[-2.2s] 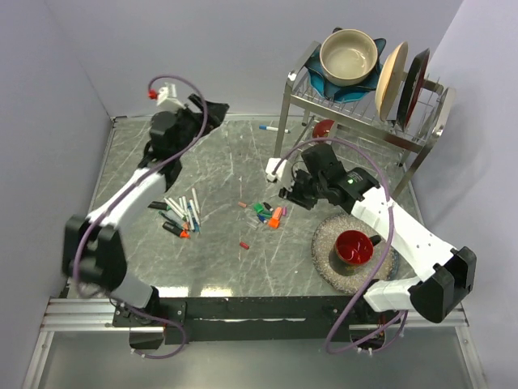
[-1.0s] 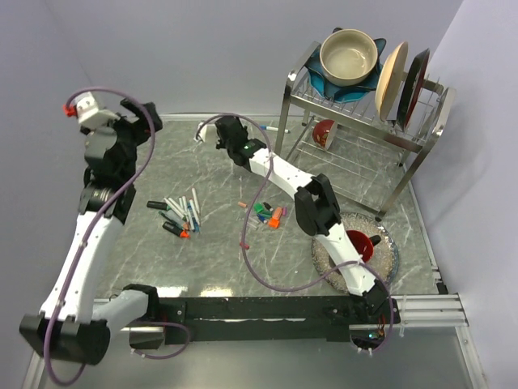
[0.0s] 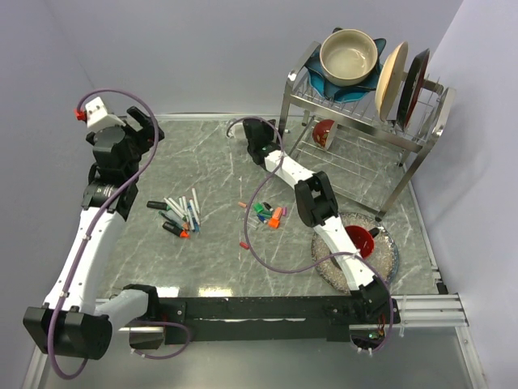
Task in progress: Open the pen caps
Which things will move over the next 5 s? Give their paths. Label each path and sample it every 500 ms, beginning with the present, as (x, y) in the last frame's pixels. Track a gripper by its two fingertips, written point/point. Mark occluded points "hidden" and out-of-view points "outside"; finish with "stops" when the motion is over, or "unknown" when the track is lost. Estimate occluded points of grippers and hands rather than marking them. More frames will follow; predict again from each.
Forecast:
robot's left gripper: (127, 135)/(153, 118) (132, 128)/(160, 115) (137, 133)/(166, 123) (138, 144)/(166, 135) (139, 144)/(168, 136) (139, 144)/(168, 135) (129, 114)/(155, 100) (143, 94)/(164, 81) (178, 114)/(198, 111) (229, 151)/(249, 158) (235, 155)/(256, 162)
robot's right gripper: (273, 121)/(273, 121) (272, 120)/(272, 120) (270, 124)/(270, 124) (268, 127)/(268, 127) (262, 126)/(263, 124) (260, 128)/(262, 125) (233, 150)/(233, 143) (253, 184)/(252, 172) (282, 206)/(280, 191) (297, 192)/(299, 174) (330, 191)/(340, 176)

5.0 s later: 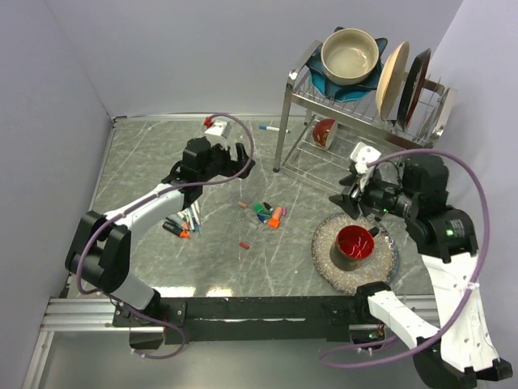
black highlighter with green tip: hidden hidden (160, 206) (160, 206) (160, 206) (160, 206) (160, 208) (157, 209) (152, 206) (158, 202) (178, 199)
robot's left gripper: (230, 156)/(253, 161) (157, 189)/(178, 172) (147, 209)/(158, 188) (145, 211)/(152, 193) (148, 211)/(154, 195) (150, 213)/(155, 201) (150, 213)/(153, 203) (148, 213)/(150, 205) (137, 210)/(139, 203) (138, 201)/(140, 194) (168, 201)/(168, 194)
robot's right gripper: (328, 196)/(338, 181) (277, 218)/(284, 192) (271, 226)/(277, 201) (270, 225)/(276, 200) (270, 226)/(276, 201) (269, 226)/(275, 201) (269, 226)/(275, 201) (270, 226)/(275, 201) (269, 226)/(275, 201) (267, 227)/(273, 203) (229, 215)/(240, 202)

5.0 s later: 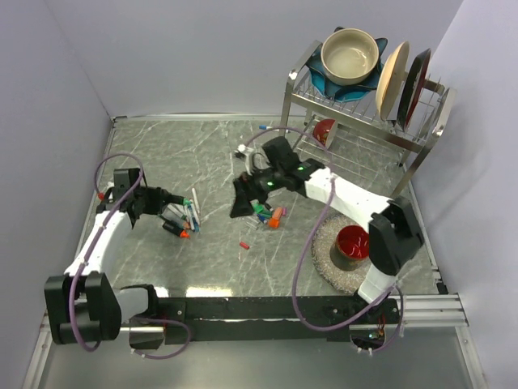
black highlighter with green tip: (177, 199) (186, 200) (187, 201) (188, 199) (190, 194) hidden hidden (225, 158) (215, 182) stops
robot's left gripper: (167, 201)/(168, 194) (179, 202)/(179, 195) (182, 203)/(181, 196) (183, 204)/(182, 197) (184, 208)/(181, 191) (150, 197)/(159, 172) (145, 186)/(166, 173) (177, 179)/(183, 166) (193, 182)/(198, 167) (195, 192)/(202, 176) (198, 196)/(204, 180)
robot's right gripper: (230, 215)/(240, 203) (198, 200)/(214, 194) (191, 202)/(206, 197) (191, 203)/(199, 200) (193, 203)/(195, 201) (215, 160)/(218, 156) (254, 145)/(255, 141) (230, 161)/(231, 156) (220, 183)/(221, 179) (216, 182)/(217, 179) (214, 180)/(215, 177)

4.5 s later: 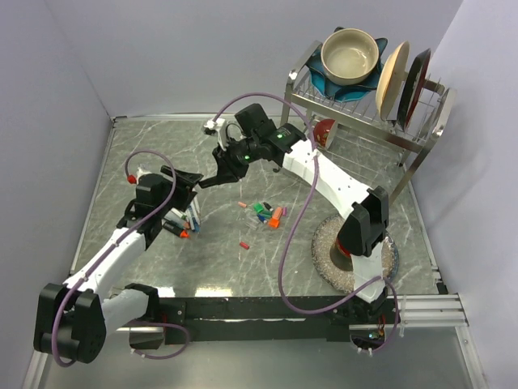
black highlighter with green tip: (211, 182) (212, 181) (224, 158) hidden hidden hidden hidden hidden hidden hidden hidden
robot's left gripper: (195, 192)/(201, 175) (198, 196)/(204, 179) (150, 187)/(161, 165) (143, 183)/(166, 171) (139, 189)/(164, 177) stops
robot's right gripper: (216, 182)/(217, 179) (214, 180)/(216, 177) (226, 155)/(228, 151) (252, 132)/(253, 128) (264, 114)/(265, 110) (264, 117)/(265, 114) (268, 124)/(269, 121) (268, 125)/(268, 122) (268, 127)/(268, 124) (268, 130)/(269, 126) (269, 133)/(269, 130)

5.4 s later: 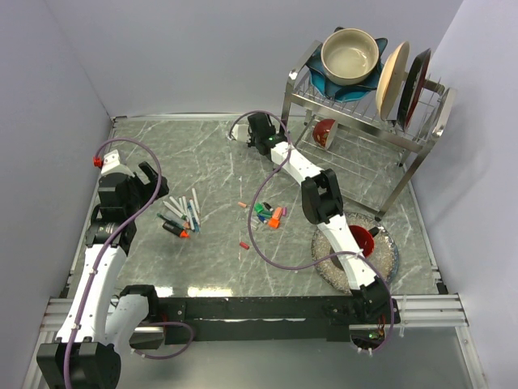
robot's left gripper: (139, 191)/(164, 178) (138, 190)/(164, 178) (138, 190)/(163, 177) (137, 189)/(163, 177) (136, 189)/(162, 177) (136, 189)/(162, 177) (136, 188)/(161, 176) (136, 188)/(161, 176) (135, 189)/(161, 176) (133, 189)/(159, 176) (140, 179)/(165, 171)
robot's right gripper: (270, 135)/(270, 131) (272, 135)/(272, 132) (272, 139)/(273, 136) (267, 145)/(268, 141) (266, 150)/(267, 147) (265, 155)/(266, 152) (262, 159)/(263, 156) (255, 162)/(256, 159) (248, 167)/(249, 163) (237, 181)/(238, 177) (231, 194)/(232, 190)

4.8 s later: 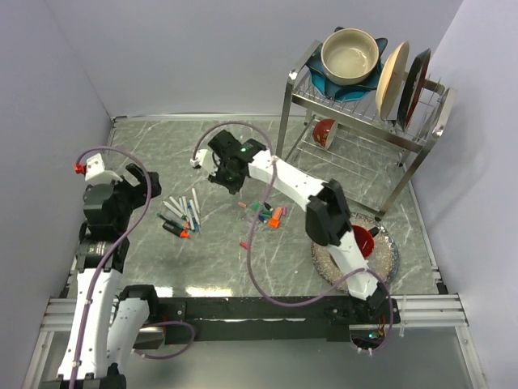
black highlighter with green tip: hidden (243, 209) (243, 217) (242, 221) (213, 222) (189, 223) hidden (159, 239) stops
robot's left gripper: (130, 185)/(156, 173) (188, 192)/(207, 196) (230, 223)/(245, 235) (239, 230)/(243, 234) (235, 234)/(237, 235) (183, 235)/(184, 233) (173, 240)/(174, 238) (168, 248)/(176, 230) (163, 222)/(179, 202) (138, 203)/(164, 193) (134, 203)/(161, 193)
robot's right gripper: (232, 190)/(233, 186) (244, 209)/(244, 206) (244, 217)/(244, 213) (245, 220)/(245, 218) (245, 226)/(248, 207) (246, 209)/(256, 189) (247, 207)/(258, 187) (251, 208)/(261, 186) (264, 203)/(260, 179) (262, 181)/(258, 168) (265, 176)/(262, 167)

